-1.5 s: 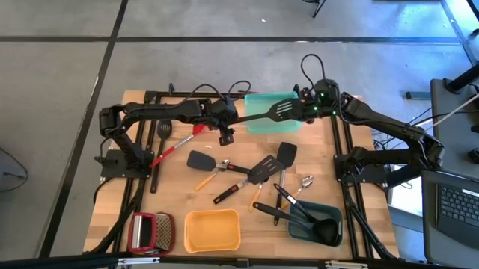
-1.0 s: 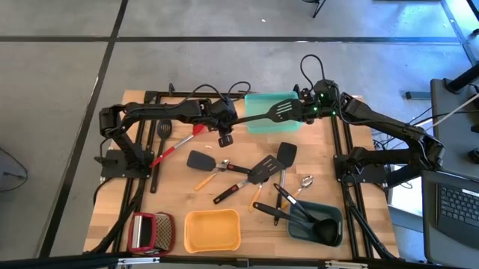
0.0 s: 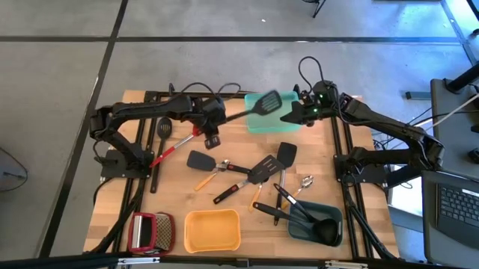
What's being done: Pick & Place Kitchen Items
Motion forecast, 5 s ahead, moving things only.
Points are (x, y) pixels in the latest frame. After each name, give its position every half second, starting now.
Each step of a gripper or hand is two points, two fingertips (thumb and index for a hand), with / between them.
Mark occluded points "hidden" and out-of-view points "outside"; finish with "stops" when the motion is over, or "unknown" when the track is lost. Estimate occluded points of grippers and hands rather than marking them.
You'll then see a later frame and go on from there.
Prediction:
black slotted spatula: (251, 111) (255, 112) (258, 113) (258, 112) (262, 108) (262, 109) (261, 110) stops
robot's left gripper: (218, 133)/(218, 133) (213, 128)/(213, 129) (221, 127)/(222, 128) (230, 124)/(230, 125) (235, 121)/(236, 122) (238, 121)/(238, 122) (224, 126)/(224, 127) (220, 121)/(220, 122) (228, 121)/(229, 122) stops
robot's right gripper: (281, 118)/(282, 119) (279, 123)/(281, 125) (287, 129)/(289, 130) (301, 128)/(303, 128) (306, 127)/(305, 126) (304, 123)/(304, 122) (300, 120)/(300, 120) (301, 117)/(300, 117) stops

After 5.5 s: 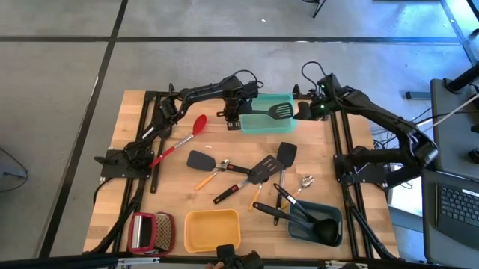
hand on the left: (222, 263)/(210, 264) (222, 265)/(210, 265) (223, 264)/(211, 265) (222, 257)/(209, 257) (221, 250)/(208, 249) (220, 246)/(207, 244) outside outside outside outside outside
robot's left gripper: (231, 122)/(231, 122) (231, 122)/(231, 123) (231, 123)/(231, 123) (230, 121)/(230, 124) (231, 106)/(232, 114) (228, 90)/(232, 100) (256, 90)/(262, 95) (290, 92)/(291, 94) (298, 110)/(290, 111) (283, 126)/(271, 128) (254, 144)/(249, 152)

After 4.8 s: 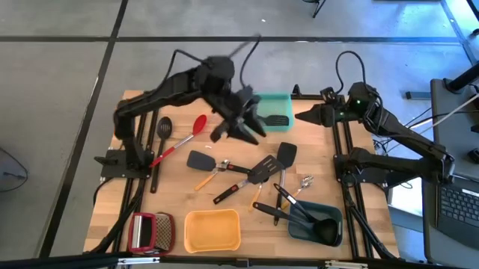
robot's left gripper: (264, 137)/(257, 144) (250, 151)/(247, 159) (243, 138)/(245, 142) (231, 142)/(235, 144) (211, 162)/(214, 166) (225, 161)/(226, 167) (233, 163)/(233, 170) (233, 157)/(234, 163) (236, 161)/(236, 167) (237, 164)/(236, 170) (234, 166)/(232, 172)

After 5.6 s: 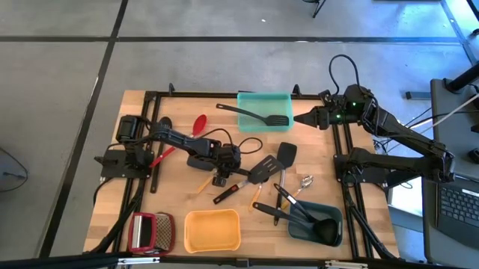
solid spatula with black and red handle: (219, 166) (223, 163) (230, 143) (242, 114) (253, 98) (255, 96) (250, 98) (248, 100) (248, 101) (248, 103) (247, 110)
robot's left gripper: (233, 169)/(231, 175) (240, 165)/(239, 170) (247, 141)/(248, 145) (252, 96)/(255, 97) (264, 79)/(266, 80) (266, 80)/(266, 82) (255, 82)/(259, 84) (254, 85)/(258, 87) (256, 86)/(259, 88) (257, 86)/(260, 89) (257, 89)/(260, 92)
robot's right gripper: (293, 119)/(294, 118) (293, 119)/(294, 118) (293, 119)/(294, 118) (292, 115)/(293, 114) (274, 120)/(273, 117) (276, 117)/(273, 114) (271, 118)/(275, 115) (253, 124)/(258, 121) (244, 122)/(249, 120) (241, 119)/(246, 118) (246, 125)/(246, 124)

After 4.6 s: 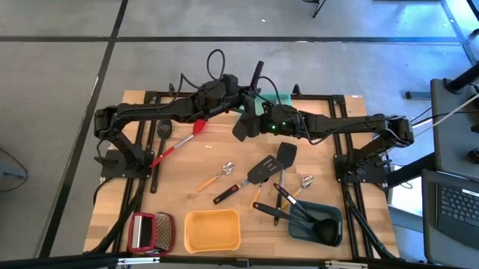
solid spatula with black and red handle: (248, 103) (247, 112) (257, 129) (280, 152) (285, 152) (281, 152) (281, 151) (280, 150) (278, 149) (269, 146) (253, 135)
robot's left gripper: (257, 86)/(260, 89) (255, 89)/(260, 93) (229, 101)/(234, 110) (214, 114)/(216, 125) (241, 128)/(240, 140) (253, 131)/(251, 143) (258, 134)/(256, 145) (266, 132)/(263, 142) (264, 135)/(263, 142) (254, 140)/(253, 145) (244, 129)/(244, 134)
robot's right gripper: (242, 121)/(244, 120) (246, 129)/(247, 129) (262, 143)/(262, 143) (291, 163)/(291, 163) (296, 162)/(296, 162) (292, 161)/(292, 161) (291, 161)/(291, 161) (291, 161)/(291, 161) (290, 160)/(291, 160) (282, 153)/(284, 154) (271, 126)/(272, 127)

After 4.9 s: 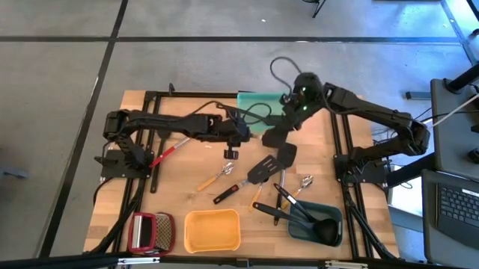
solid spatula with black and red handle: (253, 137) (254, 127) (254, 117) (260, 112) (263, 110) (264, 116) (263, 117) (256, 116) stops
robot's left gripper: (244, 133)/(244, 138) (242, 118)/(242, 124) (239, 114)/(239, 119) (248, 108)/(249, 113) (248, 109)/(249, 114) (250, 116)/(250, 121) (249, 113)/(249, 117) (245, 111)/(245, 115) (248, 107)/(248, 114) (246, 99)/(247, 110) (247, 93)/(251, 104)
robot's right gripper: (271, 132)/(272, 134) (278, 99)/(280, 98) (281, 96)/(284, 95) (307, 100)/(312, 97) (317, 100)/(321, 96) (312, 100)/(316, 95) stops

